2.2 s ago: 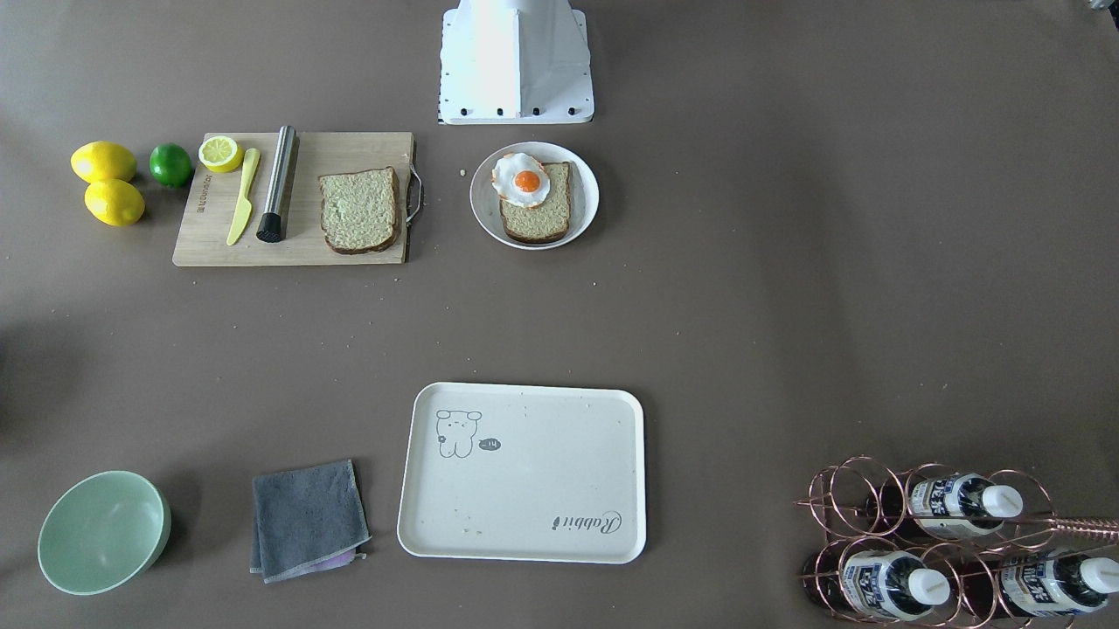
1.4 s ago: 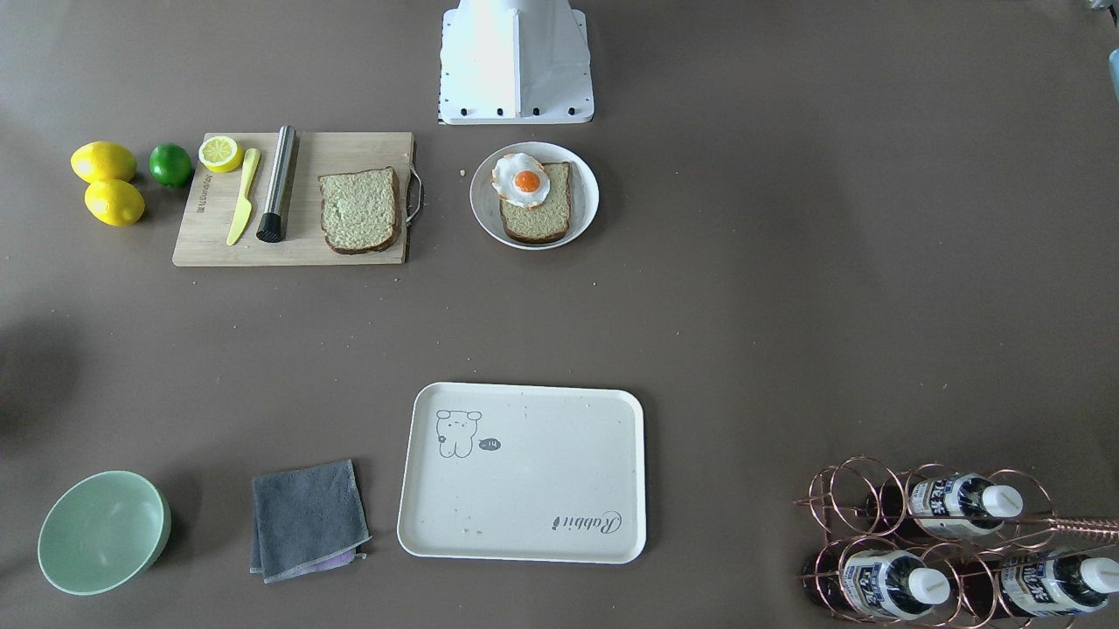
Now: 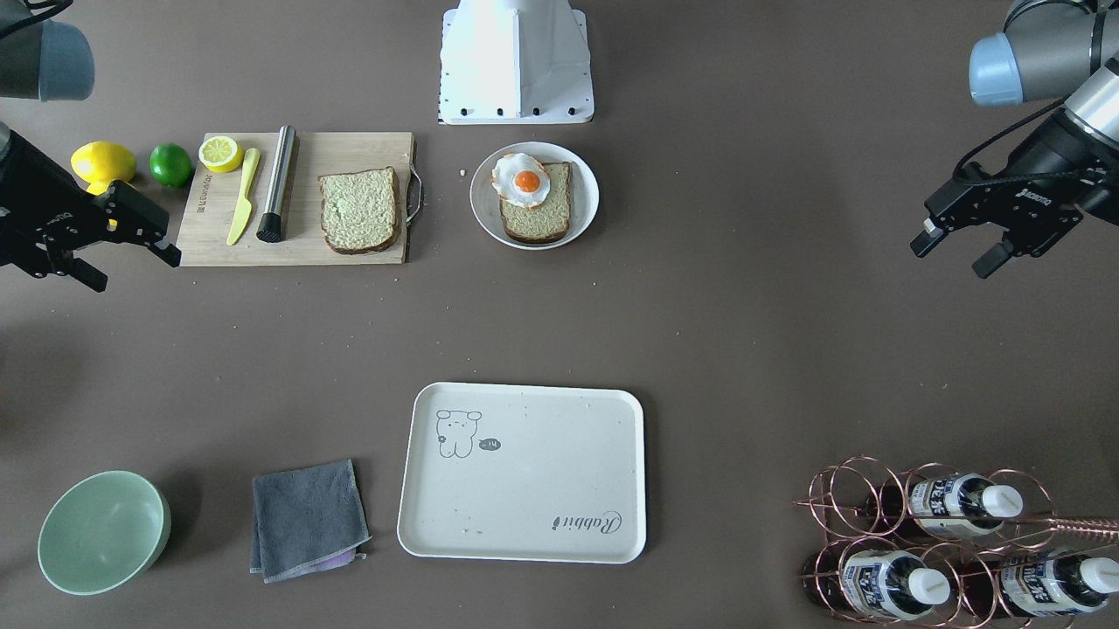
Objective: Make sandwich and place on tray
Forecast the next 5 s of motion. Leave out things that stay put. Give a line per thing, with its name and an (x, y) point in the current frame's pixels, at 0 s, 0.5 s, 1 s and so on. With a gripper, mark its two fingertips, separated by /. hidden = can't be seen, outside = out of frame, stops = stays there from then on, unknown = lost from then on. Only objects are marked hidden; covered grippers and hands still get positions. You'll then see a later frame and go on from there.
bread slice: (358, 210) (358, 210) (358, 210) (359, 210) (359, 210) (360, 210) (364, 207) (376, 201) (388, 195) (439, 189) (497, 182)
left gripper: (177, 260)/(103, 285) (256, 232)/(192, 257) (329, 204)/(275, 229) (355, 188)/(302, 203) (354, 194)/(309, 206) (354, 199)/(317, 209) (354, 200)/(326, 207) (357, 191)/(339, 196) (360, 183)/(351, 185) (411, 176)/(404, 178) (470, 170)/(463, 172)
right gripper: (916, 250)/(979, 273) (882, 246)/(945, 267) (852, 243)/(915, 262) (854, 245)/(916, 262) (855, 245)/(918, 262) (857, 245)/(919, 262) (860, 246)/(919, 262) (862, 248)/(916, 263) stops

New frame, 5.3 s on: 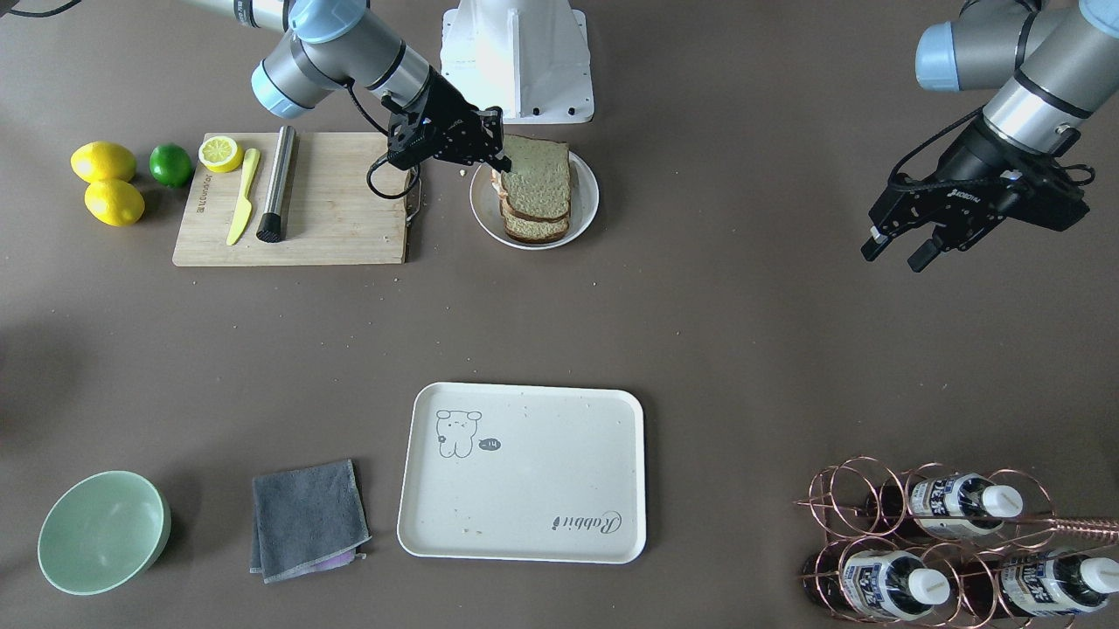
left gripper: (509, 166)/(502, 168) (514, 158)/(491, 170) (519, 151)/(481, 172) (466, 168)/(419, 192) (354, 210)/(304, 230) (320, 218)/(269, 237) (302, 223)/(250, 240) stops
right gripper: (867, 255)/(914, 267) (863, 257)/(911, 269) (859, 259)/(907, 271) (791, 252)/(843, 266) (657, 235)/(716, 253) (615, 211)/(667, 228) (593, 196)/(635, 210) (592, 196)/(622, 207) (589, 195)/(607, 203) (584, 189)/(591, 196) (581, 187)/(587, 194)

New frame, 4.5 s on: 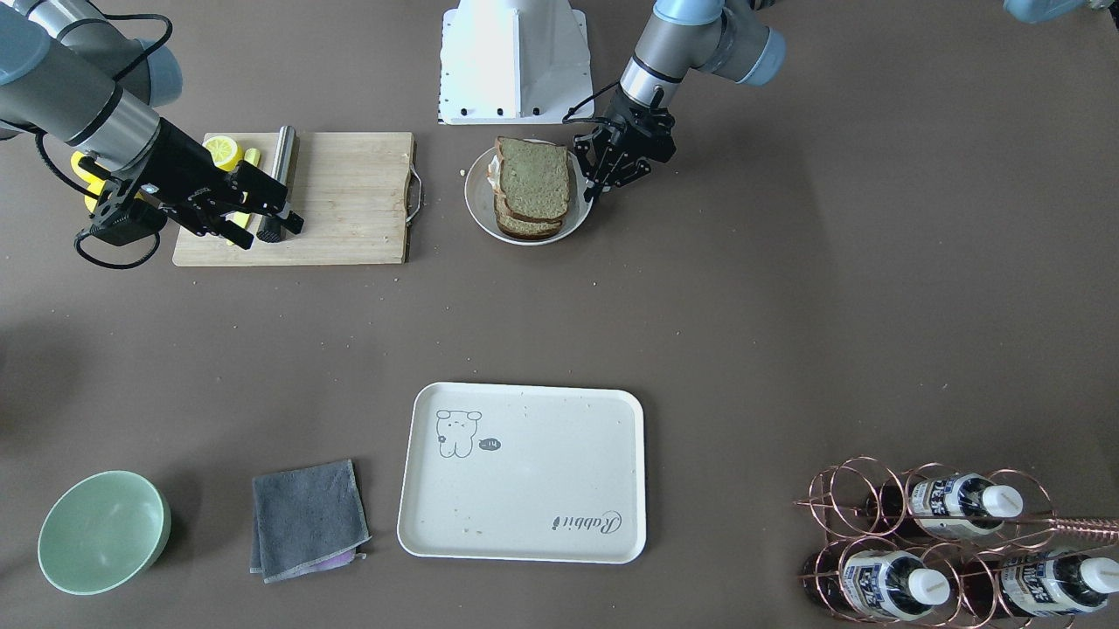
bread slice: (533, 180) (528, 177) (524, 224) (520, 287) (514, 355) (500, 434) (511, 450) (522, 466) stops
bread slice: (530, 197) (524, 195) (522, 243) (520, 310) (516, 379) (504, 457) (515, 472) (526, 485) stops
fried egg: (516, 175) (510, 173) (502, 225) (493, 294) (483, 366) (469, 448) (481, 462) (494, 475) stops
round white plate: (528, 192) (524, 191) (521, 239) (518, 305) (513, 374) (502, 453) (513, 469) (525, 483) stops
left gripper: (299, 227)/(248, 245) (299, 227)/(248, 245) (295, 226)/(245, 243) (289, 223)/(240, 241) (285, 222)/(236, 240) (285, 224)/(236, 241) (285, 228)/(236, 245) (285, 233)/(236, 249) (278, 240)/(228, 255) (263, 249)/(212, 262) (248, 258)/(196, 270)
right gripper: (584, 189)/(589, 196) (581, 187)/(586, 194) (579, 224)/(584, 231) (577, 275)/(582, 282) (573, 330)/(578, 337) (561, 399)/(567, 406) (567, 417)/(579, 419) (574, 435)/(591, 432) (592, 424)/(618, 418) (622, 382)/(661, 375) (653, 340)/(703, 332)

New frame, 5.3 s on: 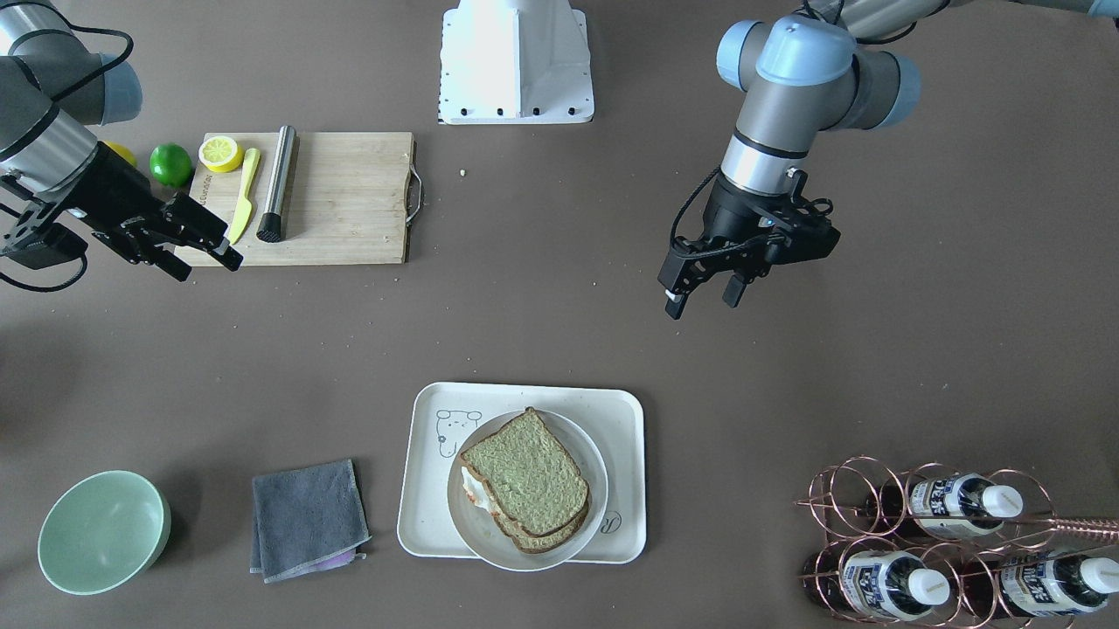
right gripper: (673, 313)/(731, 304) (861, 277)/(908, 280) (1048, 241)/(1085, 256) outside outside outside outside outside outside outside outside

